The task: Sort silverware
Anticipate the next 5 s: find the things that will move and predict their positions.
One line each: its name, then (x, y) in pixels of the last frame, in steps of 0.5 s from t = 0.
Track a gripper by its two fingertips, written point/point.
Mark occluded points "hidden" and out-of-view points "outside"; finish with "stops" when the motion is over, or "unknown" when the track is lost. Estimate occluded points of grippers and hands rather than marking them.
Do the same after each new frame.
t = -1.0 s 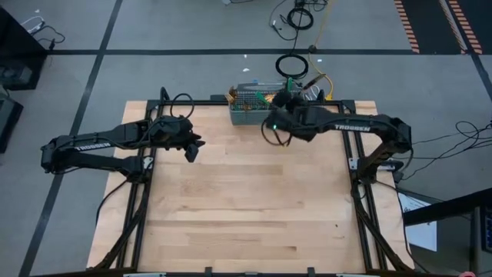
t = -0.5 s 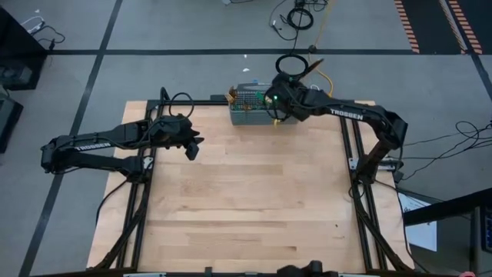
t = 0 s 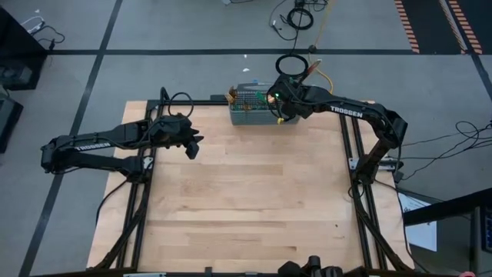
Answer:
copper knife: (301, 79) (291, 97) stops
robot's left gripper: (199, 132)/(204, 137) (199, 132)/(204, 137) (202, 127)/(206, 133) (200, 125)/(200, 133) (194, 144)/(192, 150) (199, 151)/(199, 156) (201, 173)/(200, 178) stops
robot's right gripper: (297, 84)/(297, 84) (298, 96)/(294, 94) (292, 90)/(289, 81) (322, 130)/(322, 121) (317, 143)/(315, 137) (306, 160)/(305, 152) stops

